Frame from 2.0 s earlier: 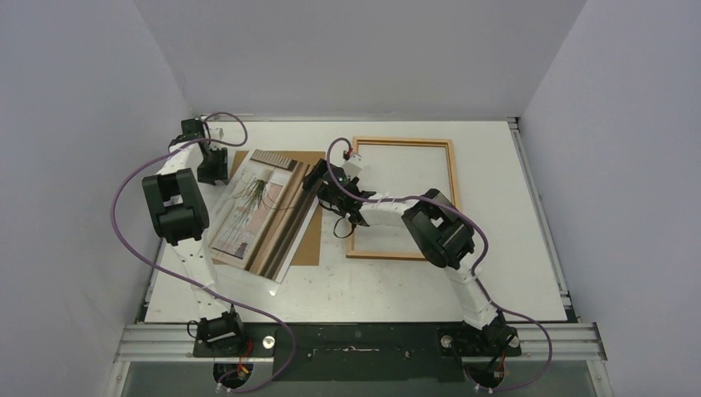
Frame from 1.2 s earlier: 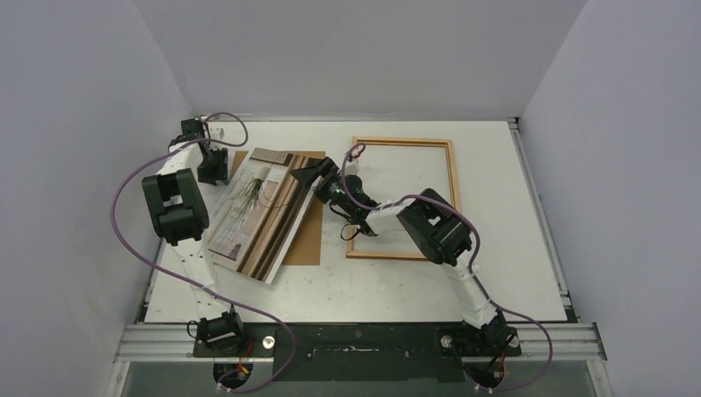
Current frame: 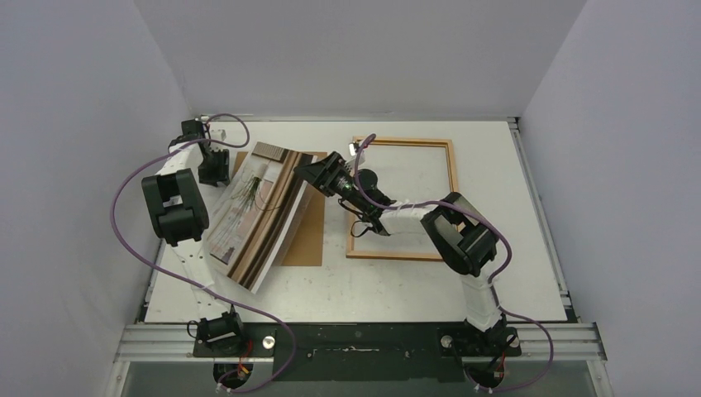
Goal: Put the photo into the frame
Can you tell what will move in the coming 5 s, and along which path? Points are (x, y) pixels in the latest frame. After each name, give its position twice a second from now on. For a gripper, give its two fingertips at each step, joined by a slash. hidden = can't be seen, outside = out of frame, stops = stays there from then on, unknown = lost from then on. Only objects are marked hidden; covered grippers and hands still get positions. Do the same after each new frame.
printed photo of a plant: (255, 215) (254, 219) (258, 228) (263, 237) stops
clear plastic sheet: (257, 215) (257, 217) (299, 203) (349, 185) (376, 162) (363, 155) (351, 148) (348, 148) (348, 150) stops
brown backing board: (277, 208) (278, 208) (283, 210) (289, 212) (294, 213) stops
robot's left gripper: (219, 185)/(229, 185) (220, 186)/(230, 186) (222, 188)/(232, 187) (228, 188)/(244, 188) (260, 177)/(282, 177) (266, 152)/(277, 154) (278, 184)/(284, 190) (272, 164)/(278, 176) (276, 161)/(279, 169) (293, 167)/(291, 172) (279, 162)/(282, 170)
robot's right gripper: (296, 168)/(305, 175) (306, 174)/(309, 176) (327, 145)/(329, 146) (377, 107)/(379, 107) (394, 89)/(397, 89) (388, 91)/(389, 91) (387, 84)/(387, 85) (393, 73)/(394, 74) (398, 73)/(398, 74) (393, 84)/(393, 85) (393, 85)/(393, 86)

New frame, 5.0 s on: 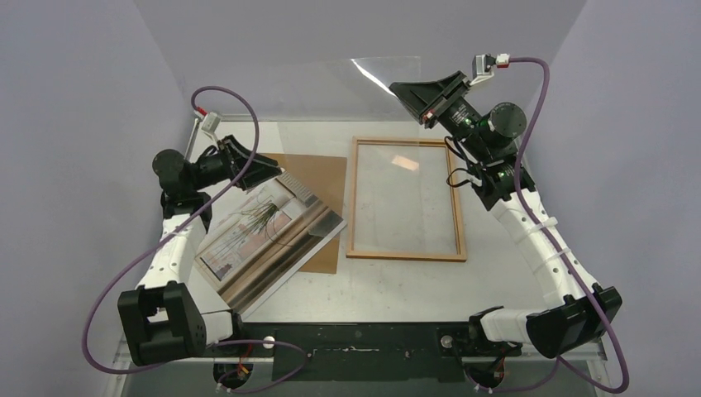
clear plastic sheet: (347, 155) (349, 157) (349, 164) (346, 172) (338, 175) (326, 175) (340, 175) (402, 164) (442, 160) (449, 163) (449, 163)
robot's left gripper: (278, 162)/(281, 169) (295, 172)/(297, 180) (295, 178)/(295, 179) (290, 171)/(290, 171) (283, 163)/(283, 163) (279, 160)/(279, 159) (283, 167)/(290, 158) (312, 185)/(334, 181) (339, 195)/(359, 199) (346, 198)/(354, 200) (351, 201)/(355, 202)
robot's right gripper: (393, 85)/(393, 86) (394, 82)/(394, 83) (391, 96)/(393, 100) (387, 129)/(392, 139) (379, 142)/(383, 155) (365, 151)/(368, 160) (370, 153)/(371, 155) (432, 120)/(434, 122) (467, 128)/(470, 130) (476, 137)/(479, 139) (476, 137)/(479, 138)

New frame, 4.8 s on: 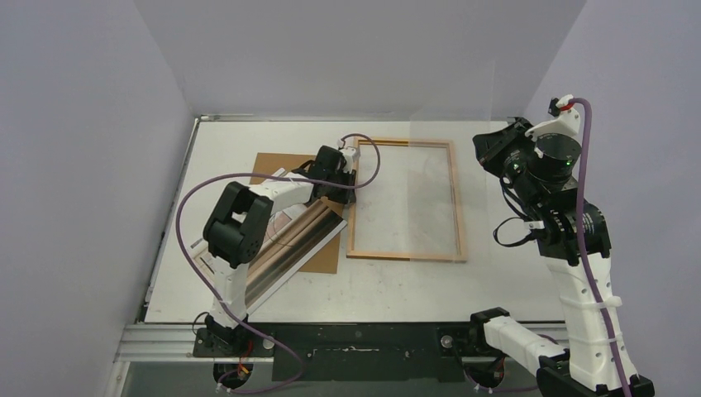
printed photo of a plant: (265, 240) (260, 238) (239, 239) (234, 242) stops
clear plastic sheet: (450, 163) (448, 163) (432, 170) (411, 176) (374, 185) (353, 192) (357, 194) (362, 195) stops
wooden picture frame: (404, 198) (401, 209) (382, 221) (372, 226) stops
brown backing board: (295, 213) (295, 213) (276, 215) (268, 217) stops
robot's left gripper: (351, 200)/(355, 201) (345, 206)/(349, 208) (323, 216)/(327, 217) (302, 216)/(324, 218) (273, 187)/(291, 181) (272, 199)/(292, 193) (274, 202)/(293, 196) (285, 200)/(302, 196) (292, 202)/(305, 199) (306, 204)/(315, 202) (314, 202)/(320, 201)
robot's right gripper: (477, 137)/(479, 138) (473, 137)/(475, 139) (458, 142)/(461, 144) (438, 143)/(439, 144) (377, 146)/(379, 147) (372, 150)/(374, 151) (377, 158)/(378, 159) (387, 158)/(388, 159) (388, 158)/(389, 160) (388, 157)/(389, 159) (394, 156)/(396, 158)

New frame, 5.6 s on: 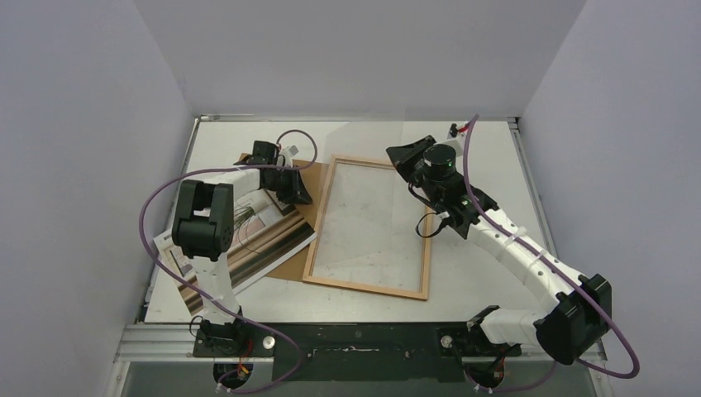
clear plastic sheet: (363, 197) (366, 212) (370, 214) (370, 215) (370, 217) (369, 220) (369, 220) (366, 213) stops
robot's right gripper: (389, 149)/(391, 151) (395, 179)/(396, 181) (411, 178)/(412, 180) (410, 186)/(411, 188) (412, 192)/(414, 194) (411, 197)/(413, 199) (409, 198)/(410, 199) (396, 179)/(397, 180) stops

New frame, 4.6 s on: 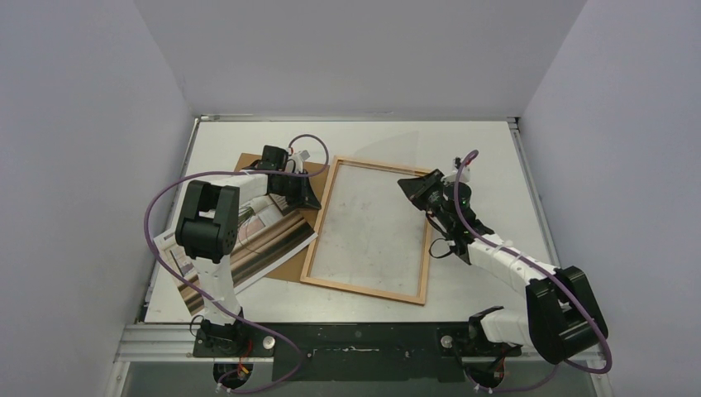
clear plastic sheet: (367, 213) (367, 213) (367, 213) (367, 214) (369, 217) (371, 222) stops
robot's right gripper: (399, 181)/(401, 182) (400, 182)/(401, 183) (399, 182)/(400, 183) (402, 187)/(404, 187) (402, 190)/(406, 192) (393, 195)/(414, 203) (391, 200)/(419, 207) (393, 205)/(422, 211) (396, 209)/(425, 214) (398, 207)/(428, 211) (399, 204)/(429, 208)

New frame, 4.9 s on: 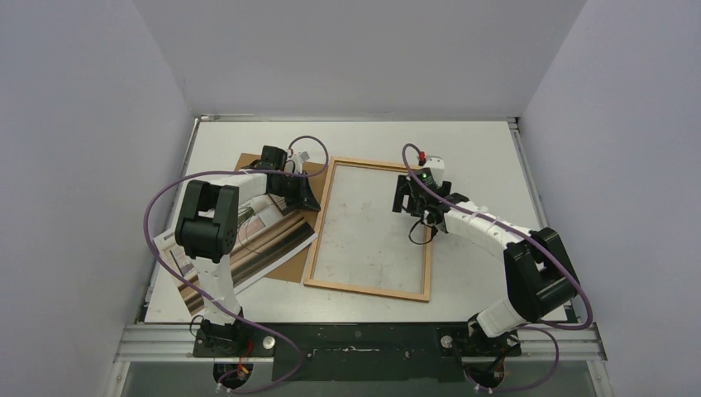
clear plastic sheet: (373, 227) (373, 227) (373, 227) (373, 228) (374, 228) (377, 227) (382, 225) (386, 222) (391, 220) stops
wooden picture frame: (373, 227) (373, 227) (373, 227) (373, 228) (374, 228) (377, 227) (382, 225) (386, 222) (391, 220) stops
robot's left gripper: (319, 209)/(320, 208) (319, 209)/(320, 208) (320, 209)/(321, 209) (286, 180)/(300, 178) (197, 203)/(216, 203) (189, 224)/(208, 228) (199, 237)/(215, 240) (204, 238)/(219, 242) stops
robot's right gripper: (400, 204)/(430, 208) (394, 211)/(422, 216) (394, 214)/(422, 220) (337, 199)/(368, 198) (271, 257)/(301, 244) (277, 268)/(306, 257) (296, 253)/(326, 247) (299, 240)/(330, 238) (292, 234)/(320, 236) (291, 232)/(312, 236) (300, 230)/(302, 230)

